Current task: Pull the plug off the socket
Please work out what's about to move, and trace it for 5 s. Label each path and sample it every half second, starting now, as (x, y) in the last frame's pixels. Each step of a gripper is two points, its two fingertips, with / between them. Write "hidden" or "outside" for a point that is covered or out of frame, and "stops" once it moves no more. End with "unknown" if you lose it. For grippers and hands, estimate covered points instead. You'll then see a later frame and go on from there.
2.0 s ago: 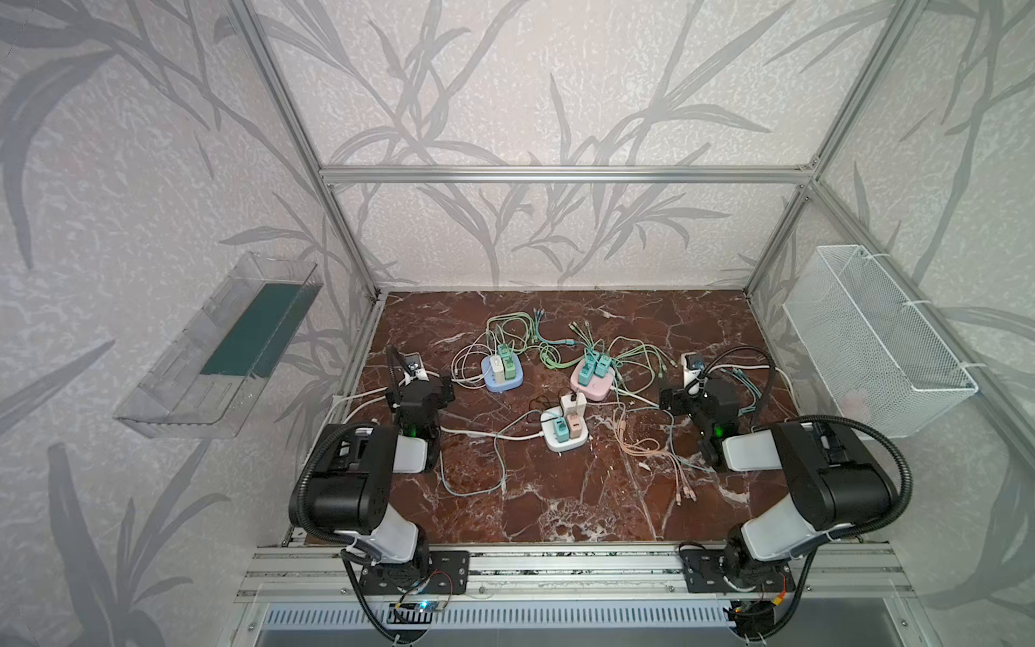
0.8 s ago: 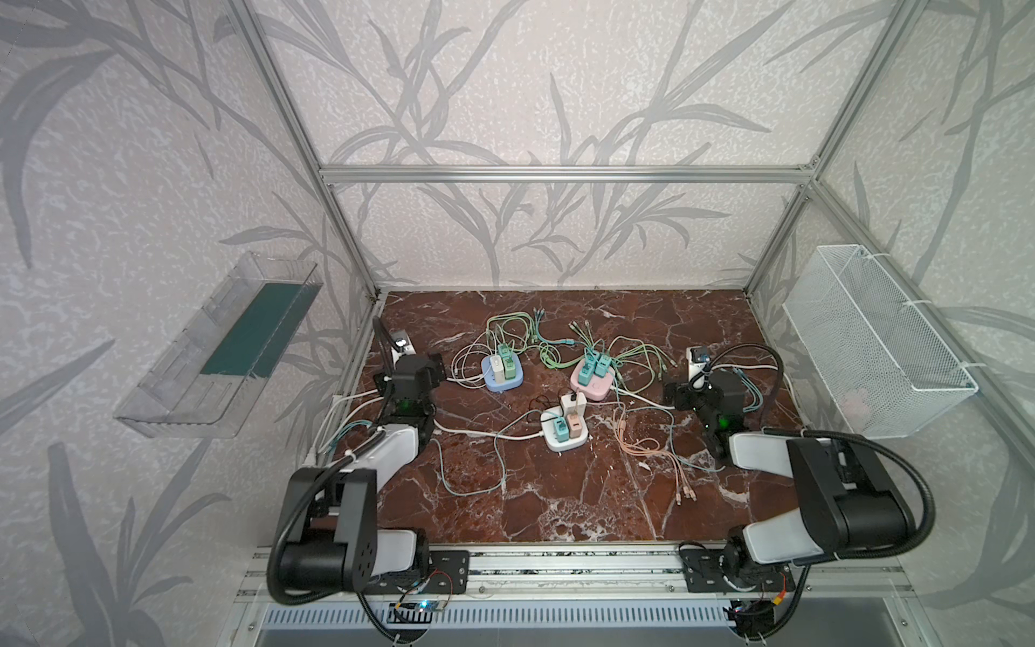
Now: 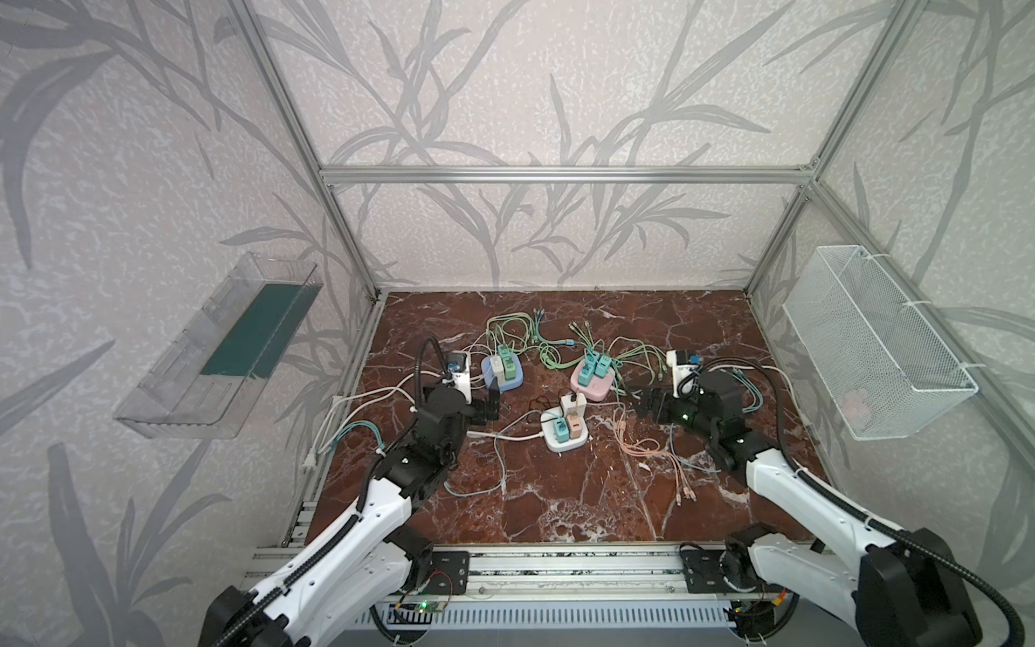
left gripper: (487, 393)/(496, 408) (522, 435)/(527, 455) (544, 444)/(554, 461) (557, 430)/(568, 449) (560, 427)/(571, 445) (563, 429)/(574, 445) stops
right gripper: (636, 411)/(644, 393) (592, 437)/(595, 422) (587, 436)/(589, 420) (586, 433)/(589, 417) (587, 433)/(589, 417) stops

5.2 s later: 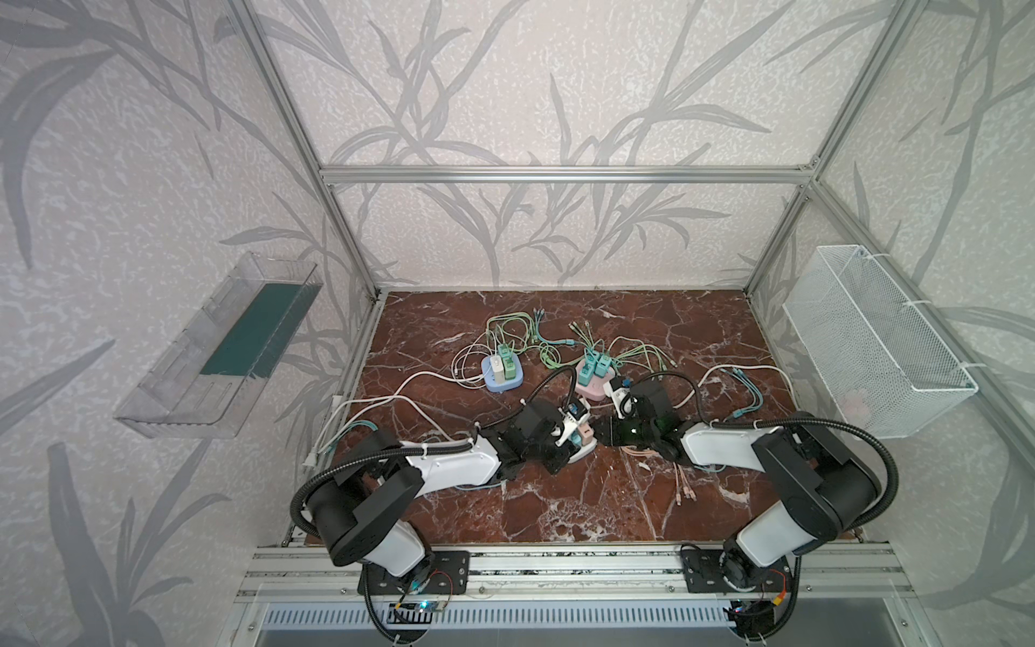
left gripper: (568, 432)/(577, 445) (567, 431)/(577, 444) (566, 430)/(576, 443) (563, 427)/(573, 442) (551, 431)/(559, 447) (520, 438)/(530, 452) (509, 436)/(521, 448) (509, 431)/(521, 443) stops
right gripper: (593, 438)/(590, 421) (593, 438)/(589, 421) (592, 438)/(587, 421) (590, 439)/(587, 421) (592, 440)/(589, 423) (599, 442)/(597, 426) (606, 445)/(604, 429) (610, 448)/(607, 431) (610, 451)/(605, 433) stops

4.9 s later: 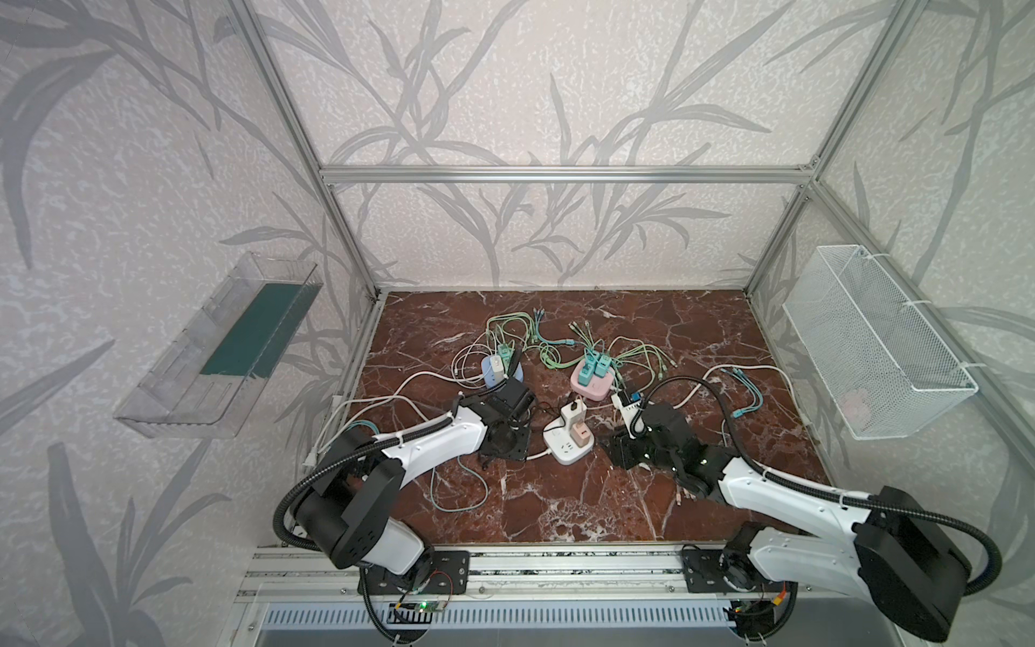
left gripper: (509, 427)/(527, 448) (524, 421)/(534, 443) (543, 422)/(547, 447) (551, 422)/(553, 448) (556, 422)/(557, 448) (560, 420)/(560, 448) stops
right gripper: (606, 456)/(602, 438) (593, 461)/(595, 443) (577, 448)/(592, 434) (574, 441)/(589, 428) stops

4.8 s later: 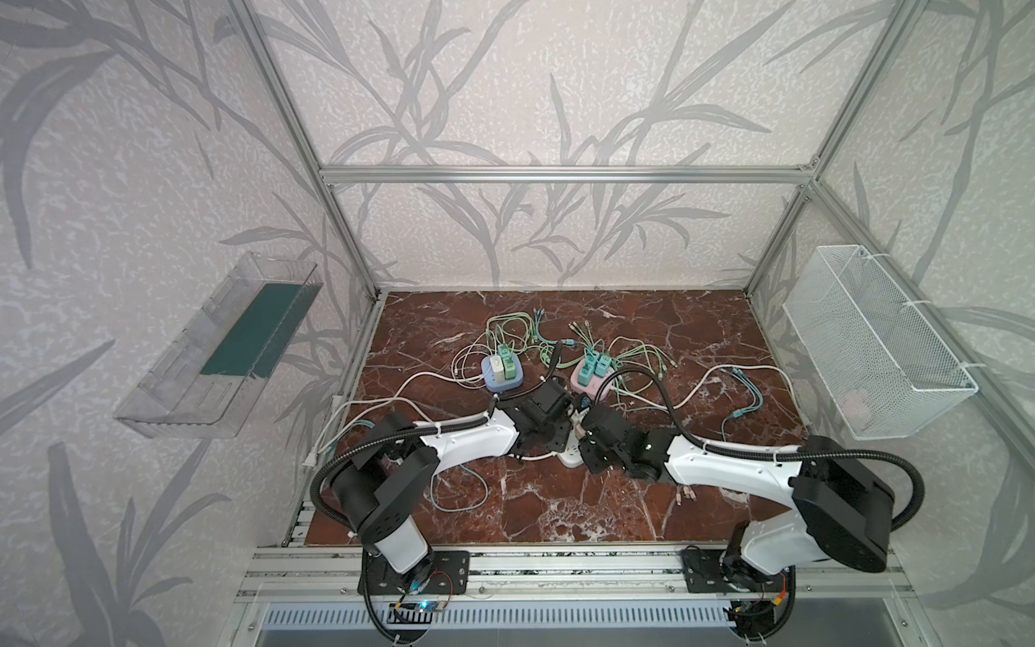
pink plug: (582, 429) (583, 424) (595, 437) (611, 457) (618, 464) (623, 465) hidden hidden hidden hidden (642, 476)
right gripper: (577, 435)/(589, 424) (580, 433)/(591, 420) (591, 447)/(603, 433) (606, 467)/(619, 453) (612, 474)/(625, 459) (616, 476)/(629, 460) (626, 482)/(631, 461) (626, 477)/(626, 455) (620, 470)/(622, 447) (597, 453)/(606, 433) (574, 437)/(591, 419)

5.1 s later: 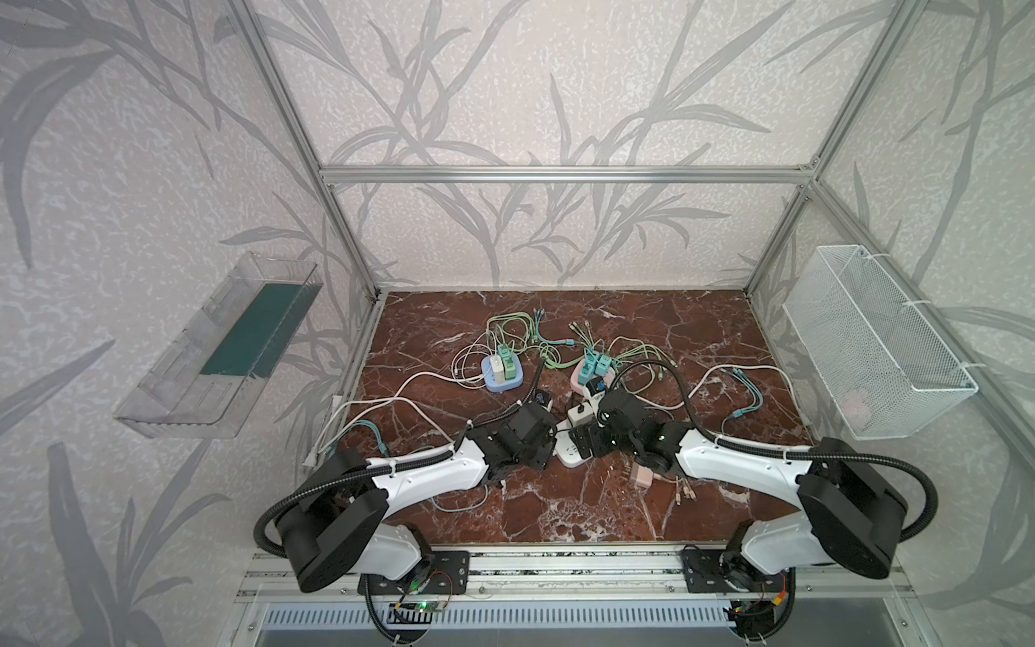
right gripper: (571, 435)/(589, 417) (568, 428)/(587, 412) (569, 426)/(587, 411) (570, 424)/(587, 411) (571, 424)/(587, 411) (571, 424)/(587, 411) (572, 421)/(588, 408) (583, 425)/(599, 412) (593, 432)/(610, 420) (602, 440)/(619, 430) (603, 447)/(622, 438)

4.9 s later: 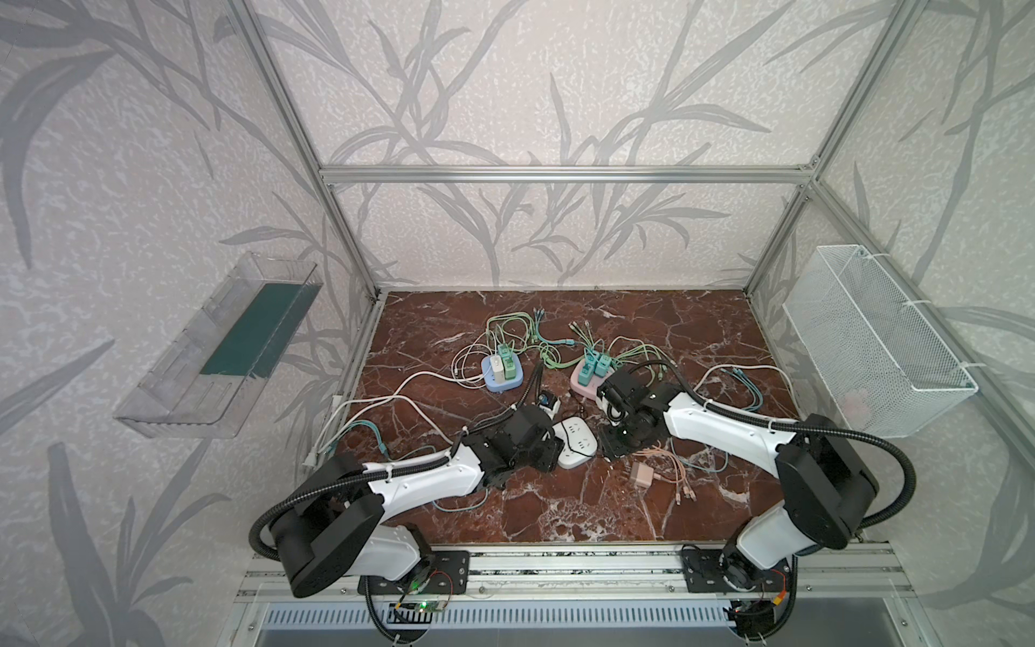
left gripper: (560, 433)/(556, 463) (556, 433)/(551, 463) (550, 430)/(545, 458) (519, 391)/(521, 416) (505, 367)/(507, 391) (502, 358)/(502, 382) (505, 356)/(500, 380) stops
right gripper: (603, 446)/(621, 437) (600, 450)/(624, 442) (593, 442)/(621, 433) (575, 408)/(594, 398) (545, 382)/(555, 368) (529, 370)/(534, 353) stops

